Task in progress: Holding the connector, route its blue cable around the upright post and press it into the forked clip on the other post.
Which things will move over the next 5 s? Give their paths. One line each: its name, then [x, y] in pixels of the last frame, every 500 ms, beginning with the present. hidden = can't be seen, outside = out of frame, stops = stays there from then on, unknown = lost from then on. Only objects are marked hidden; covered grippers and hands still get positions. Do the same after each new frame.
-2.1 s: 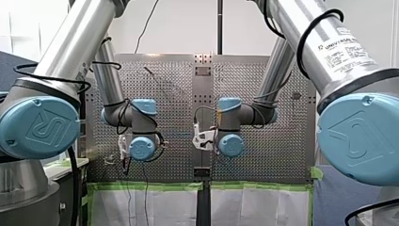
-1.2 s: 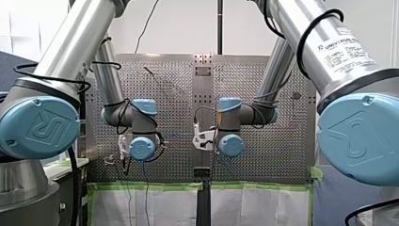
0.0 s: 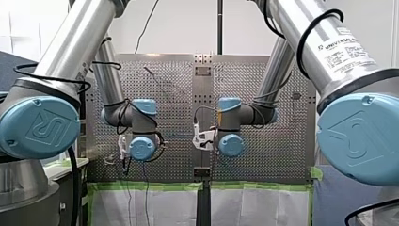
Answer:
thin blue cable with connector: [152, 156] [152, 156] [152, 156] [152, 156] [152, 156] [152, 156] [152, 156] [152, 156] [149, 159] [144, 164] [141, 166]
robot's left gripper: [157, 138] [157, 138] [157, 138] [157, 138] [157, 138] [157, 138] [157, 138] [157, 138] [157, 138] [150, 146] [144, 148]
robot's right gripper: [214, 133] [214, 133] [214, 133] [214, 133] [214, 133] [214, 133] [214, 133] [214, 133] [214, 133] [218, 143] [220, 153]

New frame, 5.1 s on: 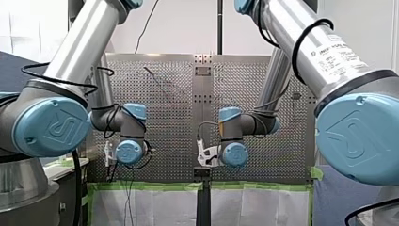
thin blue cable with connector: [140, 166] [142, 159] [142, 151] [139, 142] [140, 132] [135, 126] [129, 122] [127, 122] [124, 124] [118, 126] [122, 128]
robot's left gripper: [144, 148] [149, 136] [146, 121] [146, 105] [146, 83] [141, 61] [138, 51] [134, 48] [128, 56] [125, 58] [129, 66]
robot's right gripper: [220, 153] [218, 131] [217, 111] [212, 90] [205, 78] [200, 66] [192, 61] [189, 57] [187, 55] [186, 60] [185, 63]

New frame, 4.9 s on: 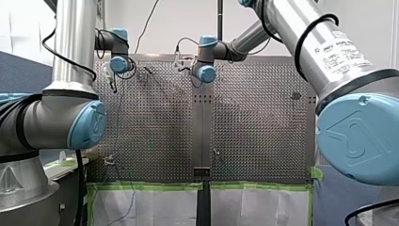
thin blue cable with connector: [122, 127] [122, 128] [123, 130] [125, 130] [126, 130] [128, 130] [131, 129] [133, 127] [137, 124] [143, 123] [148, 123]
robot's left gripper: [129, 65] [131, 67] [134, 76] [134, 82] stops
robot's right gripper: [185, 63] [186, 65] [186, 70] [185, 84] [187, 96] [192, 107] [196, 115] [198, 123] [206, 148] [214, 176] [226, 198]

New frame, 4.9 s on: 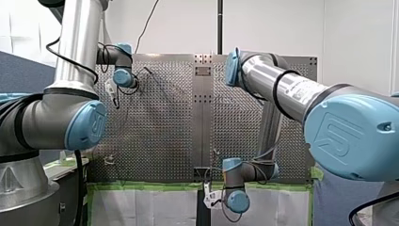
robot's left gripper: [133, 83] [133, 83] [133, 84] [133, 84] [133, 84] [133, 84] [132, 85] [131, 86] [131, 86] [132, 90] [133, 96]
robot's right gripper: [224, 194] [234, 210] [239, 209] [239, 200] [242, 190] [246, 176] [246, 169] [246, 167] [244, 166] [238, 168] [238, 168]

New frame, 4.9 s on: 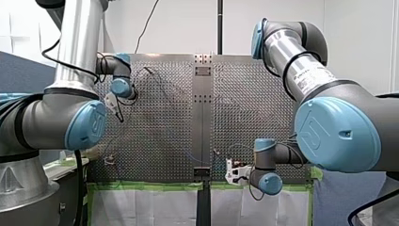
robot's left gripper: [132, 95] [133, 100] [135, 107] [135, 111] [132, 109] [128, 91] [124, 71] [129, 49] [140, 42] [142, 49] [137, 55]

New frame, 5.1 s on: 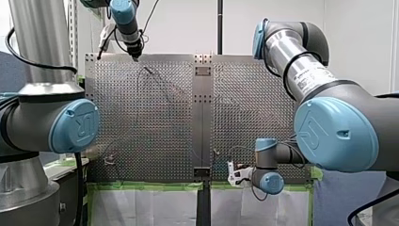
robot's left gripper: [137, 55] [132, 55] [132, 54] [139, 55] [153, 60] [161, 65] [161, 67] [165, 76] [160, 76] [163, 80] [160, 82]

